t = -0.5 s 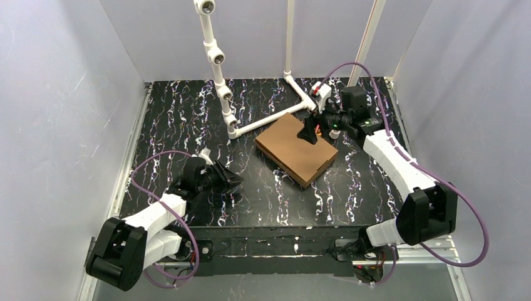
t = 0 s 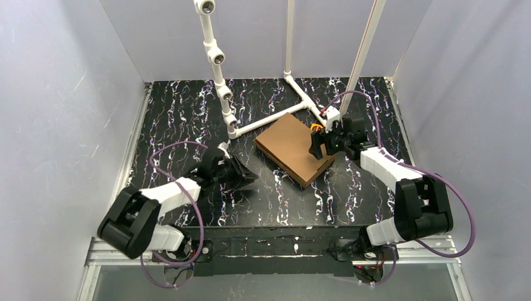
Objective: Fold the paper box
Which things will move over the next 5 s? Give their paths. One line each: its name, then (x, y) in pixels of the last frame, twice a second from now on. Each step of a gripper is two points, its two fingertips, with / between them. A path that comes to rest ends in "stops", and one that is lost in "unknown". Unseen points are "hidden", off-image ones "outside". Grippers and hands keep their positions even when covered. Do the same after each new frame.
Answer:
brown cardboard box: (296, 150) (294, 150) (292, 150) (285, 149) (272, 143) (271, 147) (274, 155) (275, 162) stops
robot's left gripper: (254, 179)/(257, 177) (265, 176)/(268, 173) (267, 173)/(270, 170) (271, 172)/(272, 170) (270, 171)/(271, 170) (255, 180)/(256, 178) (242, 182)/(244, 180) (221, 169)/(237, 161) (193, 165)/(214, 163) (189, 170)/(210, 169) (189, 176)/(207, 176)
robot's right gripper: (310, 149)/(326, 141) (307, 142)/(326, 135) (305, 145)/(322, 143) (302, 143)/(313, 141) (273, 147)/(281, 136) (257, 167)/(262, 152) (267, 201)/(269, 186) (293, 177)/(294, 153) (348, 130)/(373, 123) (361, 126)/(389, 122) (359, 131)/(386, 125)

